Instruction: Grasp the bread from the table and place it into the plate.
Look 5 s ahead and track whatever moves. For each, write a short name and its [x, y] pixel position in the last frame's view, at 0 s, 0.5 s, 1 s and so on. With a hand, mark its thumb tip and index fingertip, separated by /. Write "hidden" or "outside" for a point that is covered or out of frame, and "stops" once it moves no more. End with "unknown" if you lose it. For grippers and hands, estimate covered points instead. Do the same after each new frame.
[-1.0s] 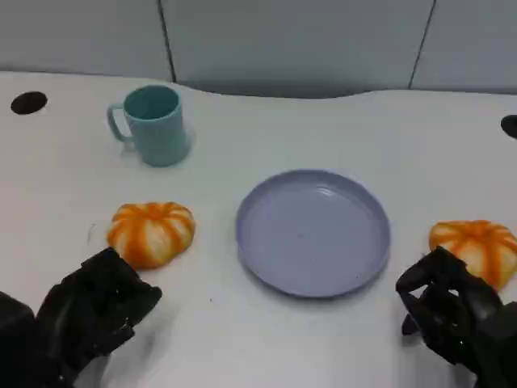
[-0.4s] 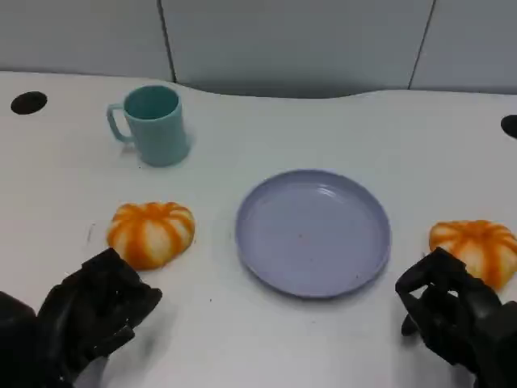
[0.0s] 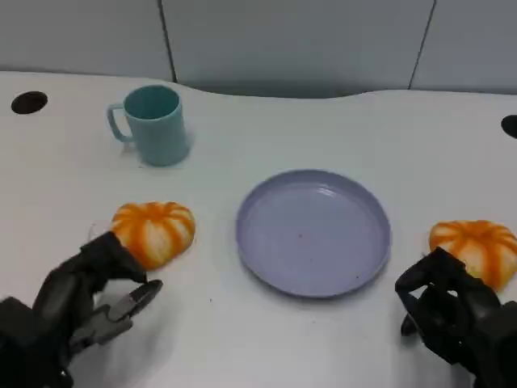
orange striped bread: [151, 234] [151, 234] [151, 234] [157, 232] [163, 230] [165, 224] [178, 188] [253, 161] [322, 197] [303, 225] [292, 242]
left robot hand: [159, 284]/[144, 280] [159, 251]/[164, 234] [145, 259]/[172, 176] [154, 257]/[177, 190] [162, 255]/[181, 204] [168, 249]/[178, 208] [190, 217]/[185, 170] [262, 196]/[258, 141] [315, 221]/[332, 164] [302, 220]/[328, 153] [296, 210]/[315, 128]
right robot hand: [406, 331]/[420, 312] [394, 328]/[408, 315] [392, 327]/[406, 314] [392, 329]/[407, 315] [392, 332]/[408, 317] [393, 332]/[408, 318] [391, 332]/[406, 318] [389, 331]/[403, 317] stops

